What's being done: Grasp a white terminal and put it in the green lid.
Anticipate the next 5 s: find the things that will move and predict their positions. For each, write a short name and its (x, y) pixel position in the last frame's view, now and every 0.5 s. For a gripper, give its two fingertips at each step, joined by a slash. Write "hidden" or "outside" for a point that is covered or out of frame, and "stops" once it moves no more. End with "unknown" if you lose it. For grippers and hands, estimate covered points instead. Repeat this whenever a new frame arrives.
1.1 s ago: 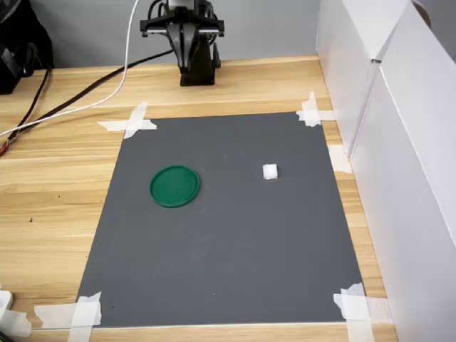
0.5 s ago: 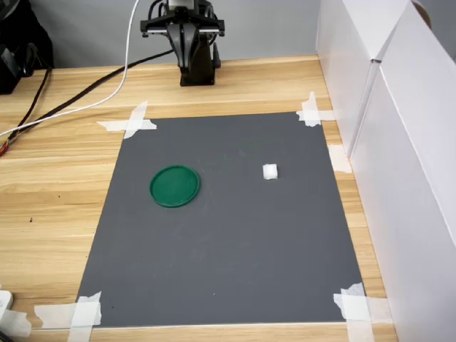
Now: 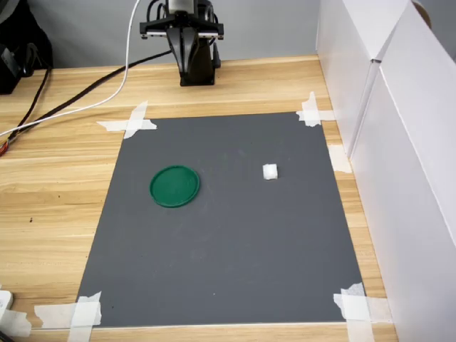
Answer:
gripper: (186, 78)/(186, 78) (181, 74)/(181, 74) (227, 64)/(227, 64) (244, 91)/(242, 94) (271, 106)/(258, 133) (276, 112)/(265, 145) (279, 131)/(268, 162) (280, 142)/(268, 173) (276, 149)/(263, 179) (276, 156)/(265, 182) (273, 163)/(267, 177)

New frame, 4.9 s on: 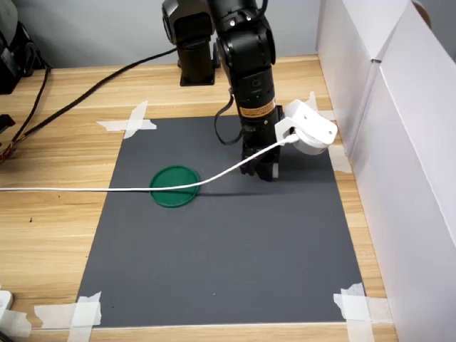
white terminal: (271, 170) (274, 167) (218, 161) (185, 157) (177, 162) (172, 170) (169, 178) (169, 184) stops
gripper: (273, 162)/(267, 177) (275, 160)/(268, 174) (226, 150)/(214, 164) (190, 149)/(175, 163) (181, 155)/(167, 168) (181, 166)/(167, 179) (175, 171)/(160, 184) (186, 169)/(159, 186) (164, 121)/(162, 121) (143, 43)/(143, 43) (136, 31)/(136, 31)

